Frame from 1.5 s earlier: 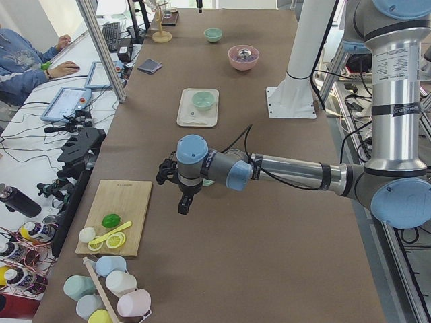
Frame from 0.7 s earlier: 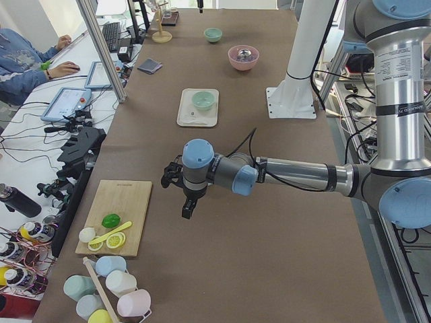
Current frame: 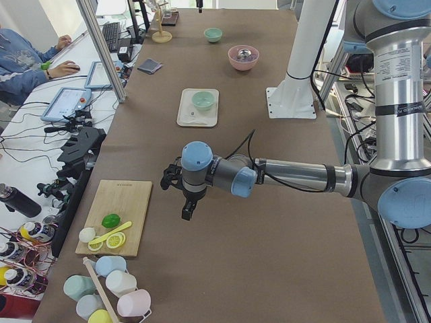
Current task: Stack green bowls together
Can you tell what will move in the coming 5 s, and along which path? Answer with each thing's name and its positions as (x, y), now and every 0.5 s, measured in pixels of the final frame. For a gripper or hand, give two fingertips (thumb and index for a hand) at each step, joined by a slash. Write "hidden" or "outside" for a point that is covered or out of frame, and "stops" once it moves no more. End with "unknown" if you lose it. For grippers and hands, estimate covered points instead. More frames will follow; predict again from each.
green bowl: hidden hidden (205, 175) (204, 175) (204, 173) (204, 167) (195, 139) (190, 110) (196, 104) (202, 98) (203, 98)
left gripper: (184, 219)/(188, 220) (185, 208)/(190, 209) (187, 196)/(192, 197) (192, 193)/(197, 193) (196, 189)/(201, 189) (197, 181)/(201, 181) (189, 153)/(193, 153) (187, 123)/(190, 123) (195, 113)/(198, 113) (202, 103)/(206, 103) (202, 102)/(206, 102)
right gripper: (199, 12)/(201, 12) (200, 15)/(202, 15) (201, 18)/(203, 18) (202, 20)/(205, 20) (203, 22)/(205, 22) (203, 22)/(205, 22) (205, 24)/(207, 24) (208, 26)/(210, 26) (209, 28)/(211, 28) (211, 29)/(213, 29) (211, 31)/(213, 31)
hand on the right: (68, 43)/(71, 39) (86, 35)/(92, 32) (104, 27)/(113, 25) (108, 26)/(117, 25) (108, 27)/(117, 26) (108, 27)/(117, 26) (107, 27)/(116, 26) (107, 28)/(115, 27) (104, 31)/(112, 31) (101, 35)/(108, 35) (102, 37)/(109, 37)

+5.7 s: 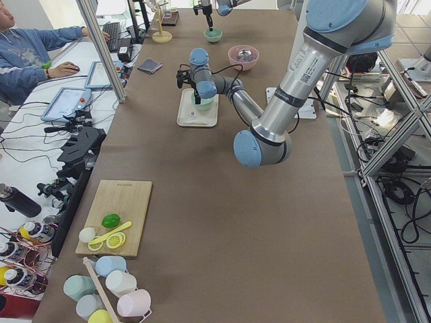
green bowl: (213, 35) (208, 44) (204, 53) (200, 63) (200, 73) (201, 83) (201, 93) stops
left gripper: (196, 104)/(199, 104) (194, 122)/(197, 122) (191, 140)/(195, 141) (189, 158)/(193, 159) (187, 166)/(191, 166) (184, 173)/(189, 173) (182, 179)/(187, 180) (185, 203)/(190, 204) (187, 217)/(192, 218) stops
right gripper: (210, 31)/(212, 31) (207, 39)/(209, 39) (203, 48)/(205, 48) (200, 57)/(202, 57) (196, 57)/(199, 57) (193, 57)/(195, 57) (190, 57)/(192, 57) (191, 36)/(193, 36) (193, 22)/(195, 22) (194, 18)/(196, 18) (195, 14)/(197, 14)
hand on the left: (70, 67)/(79, 67) (70, 67)/(79, 68) (70, 67)/(78, 68) (69, 67)/(78, 68) (61, 67)/(68, 69) (52, 66)/(57, 70) (42, 66)/(47, 71) (41, 68)/(45, 72) (40, 71)/(45, 73) (39, 72)/(44, 74) (38, 73)/(43, 75)
hand on the right: (102, 38)/(109, 38) (102, 38)/(109, 38) (102, 38)/(109, 38) (102, 38)/(109, 38) (97, 37)/(103, 37) (91, 36)/(97, 36) (86, 34)/(90, 35) (69, 47)/(73, 47) (58, 55)/(63, 56) (57, 56)/(61, 57) (56, 57)/(60, 58)

